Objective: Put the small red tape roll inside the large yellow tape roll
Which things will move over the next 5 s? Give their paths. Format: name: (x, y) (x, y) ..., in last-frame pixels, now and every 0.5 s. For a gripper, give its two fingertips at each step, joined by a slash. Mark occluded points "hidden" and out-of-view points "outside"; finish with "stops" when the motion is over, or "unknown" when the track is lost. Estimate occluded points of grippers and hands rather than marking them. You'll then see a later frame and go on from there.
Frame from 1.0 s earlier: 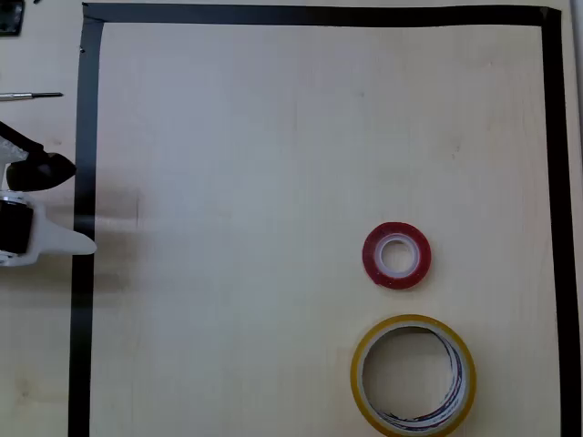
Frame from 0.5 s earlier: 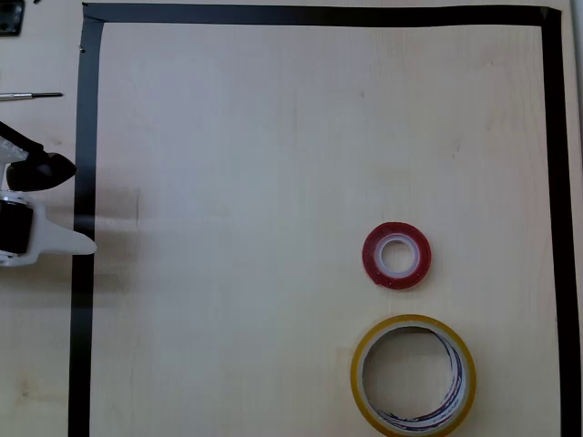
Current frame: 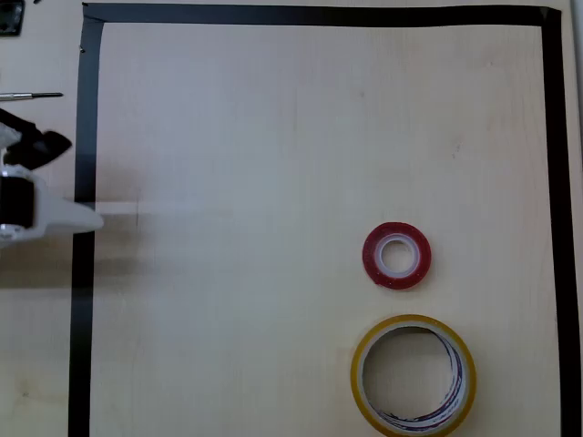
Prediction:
small red tape roll: (396, 256) (396, 256) (396, 256) (396, 256) (396, 256) (396, 256) (396, 256) (370, 249) (341, 248) (341, 278) (367, 290)
gripper: (99, 223)/(99, 223) (158, 197)/(158, 197) (224, 198)/(224, 198) (349, 247)/(349, 247) (354, 264)/(384, 260) (353, 254)/(396, 246) (344, 255)/(387, 245) (331, 259)/(356, 253) (310, 260)/(322, 257) (311, 293)/(324, 291) (338, 299)/(351, 297)

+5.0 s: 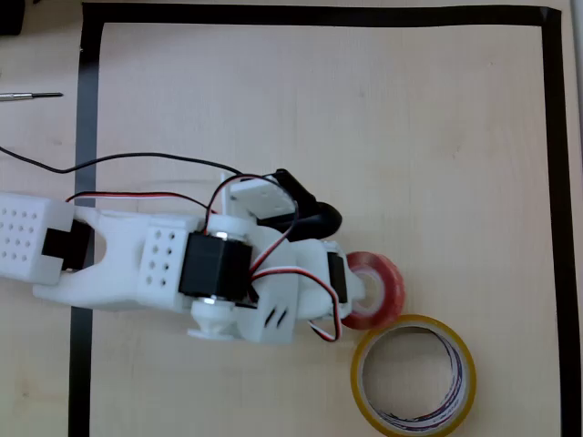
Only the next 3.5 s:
small red tape roll: (367, 290) (406, 355) (428, 381) (410, 379) (392, 377) stops
gripper: (338, 299)/(351, 297) (382, 358)/(395, 357) (394, 387)/(416, 386) (375, 381)/(401, 380) (294, 329)/(312, 327) (137, 235)/(137, 235) (92, 215)/(92, 215) (103, 227)/(103, 227)

